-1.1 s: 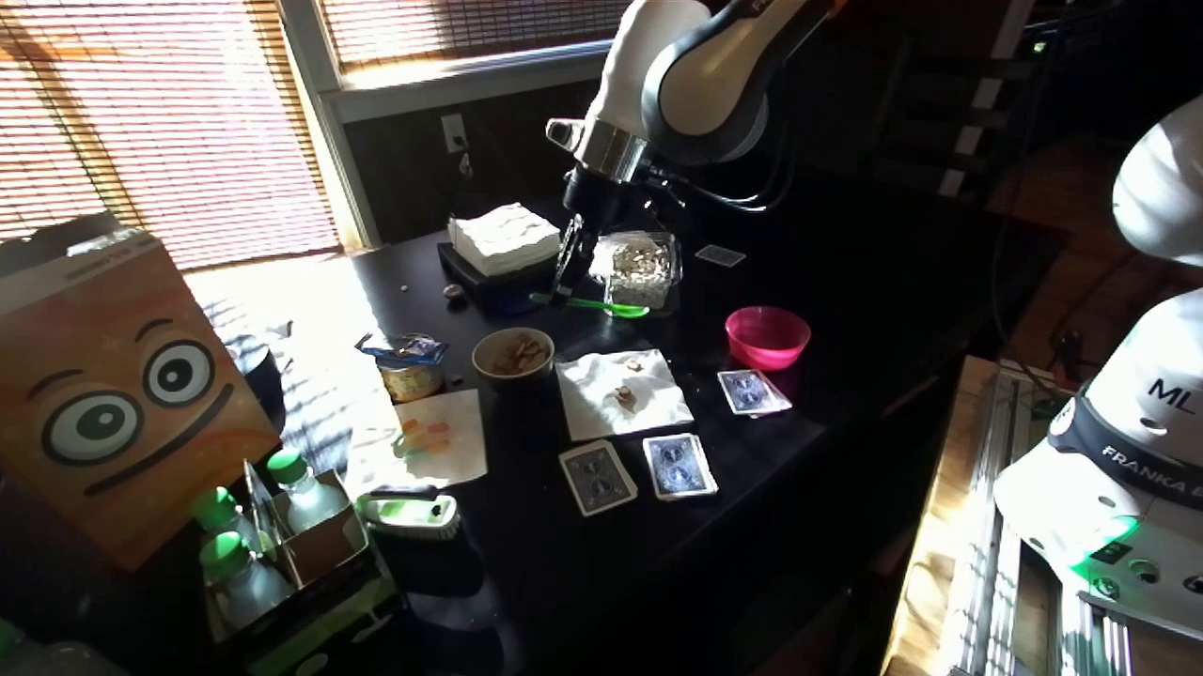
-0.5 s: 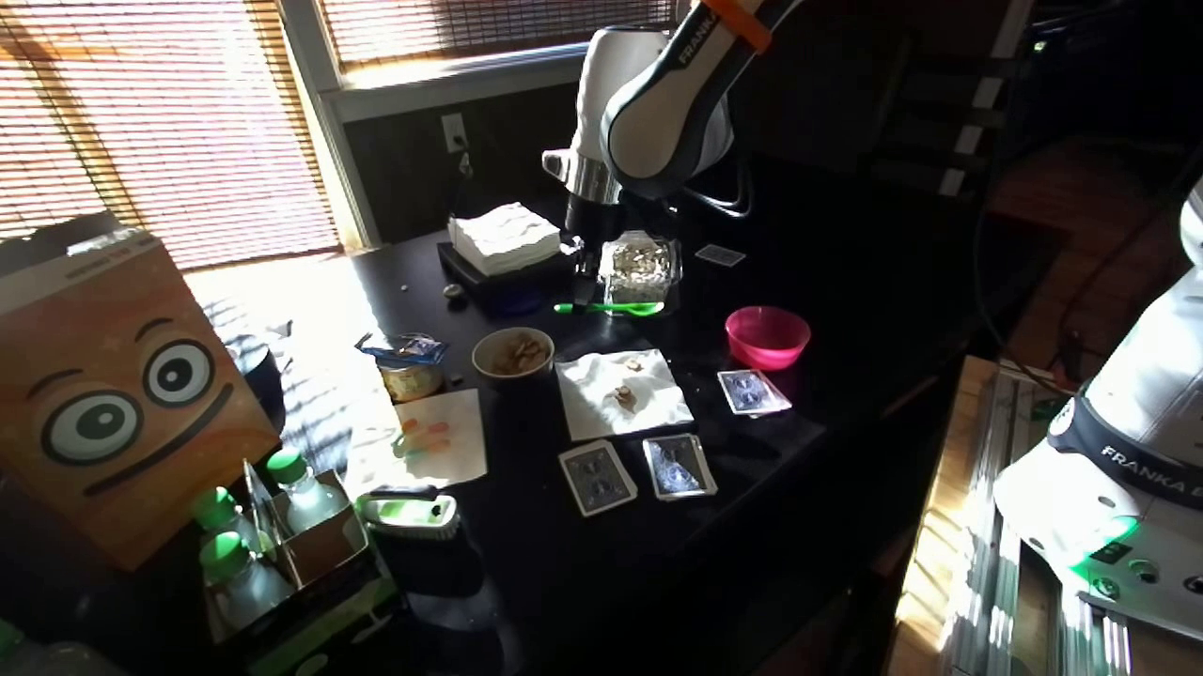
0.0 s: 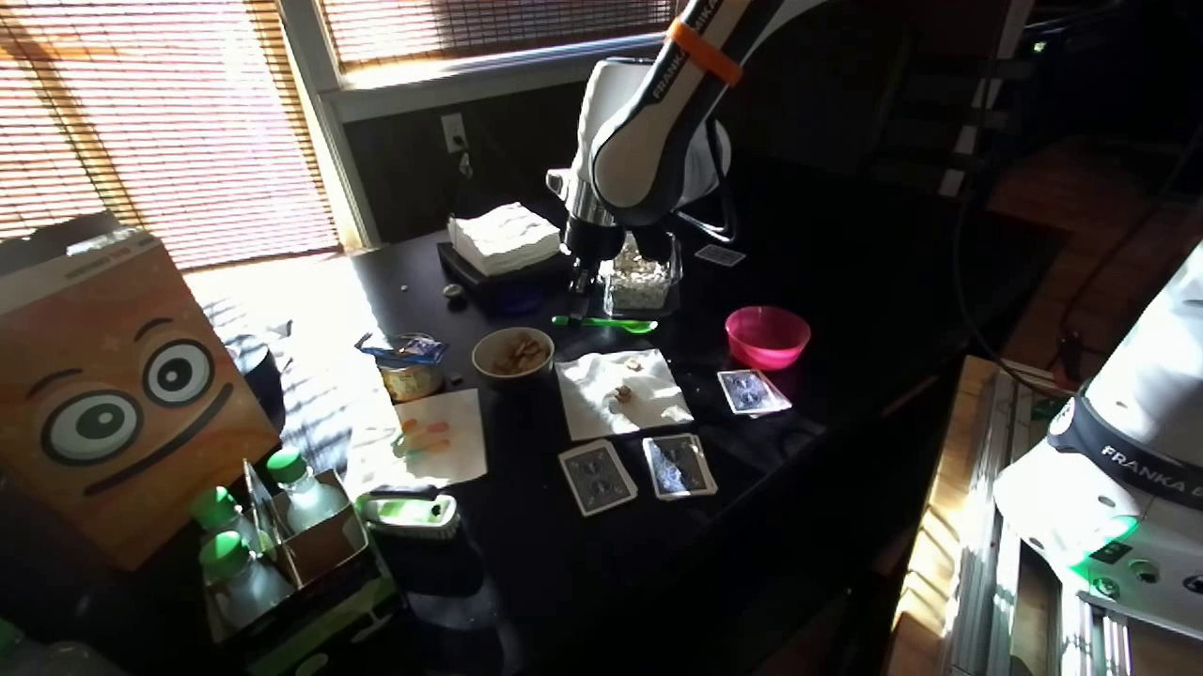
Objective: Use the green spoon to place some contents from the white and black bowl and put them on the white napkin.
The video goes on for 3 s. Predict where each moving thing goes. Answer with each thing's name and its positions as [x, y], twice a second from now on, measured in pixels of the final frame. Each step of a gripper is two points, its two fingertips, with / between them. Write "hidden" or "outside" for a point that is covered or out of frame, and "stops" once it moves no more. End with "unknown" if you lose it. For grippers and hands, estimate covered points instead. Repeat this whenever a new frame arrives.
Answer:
gripper: [575, 319]/[573, 327] [576, 326]/[573, 334] [569, 328]/[566, 336] [566, 329]/[562, 338] [565, 314]/[549, 338] [572, 280]/[548, 310] [585, 266]/[561, 295]

